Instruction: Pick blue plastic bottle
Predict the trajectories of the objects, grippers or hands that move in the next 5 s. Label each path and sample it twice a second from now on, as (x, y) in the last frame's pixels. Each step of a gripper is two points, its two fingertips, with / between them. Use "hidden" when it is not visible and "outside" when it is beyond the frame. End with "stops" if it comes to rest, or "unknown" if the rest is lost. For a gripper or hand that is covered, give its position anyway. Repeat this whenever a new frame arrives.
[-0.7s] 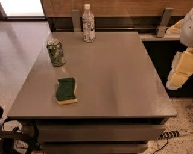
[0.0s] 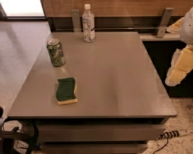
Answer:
robot gripper: (169, 84)/(168, 30) (158, 64)/(170, 20) (149, 54)/(168, 17) (135, 38)/(158, 8) (128, 29)/(153, 3) (123, 24)/(147, 1) (115, 23)/(137, 2) (100, 25)/(121, 8) (89, 25)/(109, 11) (85, 26)/(105, 14) (85, 25)/(98, 17)

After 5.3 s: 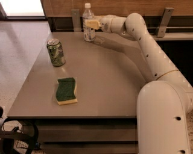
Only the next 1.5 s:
clear plastic bottle with white cap: (89, 24) (87, 24) (87, 24) (91, 18)
robot gripper: (85, 23)/(91, 18) (84, 23)/(90, 18) (83, 23)/(89, 19) (87, 18)/(93, 12)

